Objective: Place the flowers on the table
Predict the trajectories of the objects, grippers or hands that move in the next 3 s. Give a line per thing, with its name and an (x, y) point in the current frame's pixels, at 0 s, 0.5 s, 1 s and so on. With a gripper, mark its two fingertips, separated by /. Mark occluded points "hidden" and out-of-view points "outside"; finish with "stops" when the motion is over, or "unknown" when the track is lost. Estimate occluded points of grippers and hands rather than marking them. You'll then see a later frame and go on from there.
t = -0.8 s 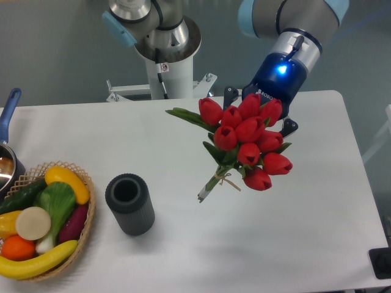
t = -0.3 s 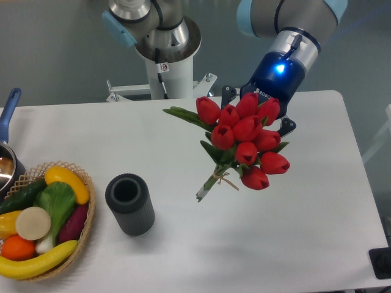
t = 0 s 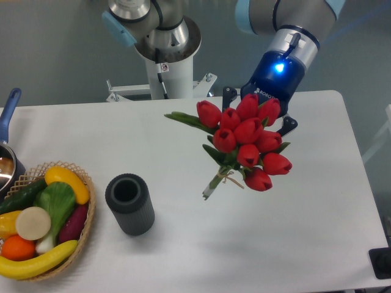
red tulip bouquet: (241, 142) (246, 162) (246, 181) (239, 201) (235, 212) (233, 220) (231, 225)
gripper: (241, 158)/(223, 148) (259, 163)/(241, 157) (258, 179)/(242, 174) (256, 190)/(243, 185) (252, 203)/(240, 197) (242, 213)/(231, 207) (260, 218)/(230, 203)

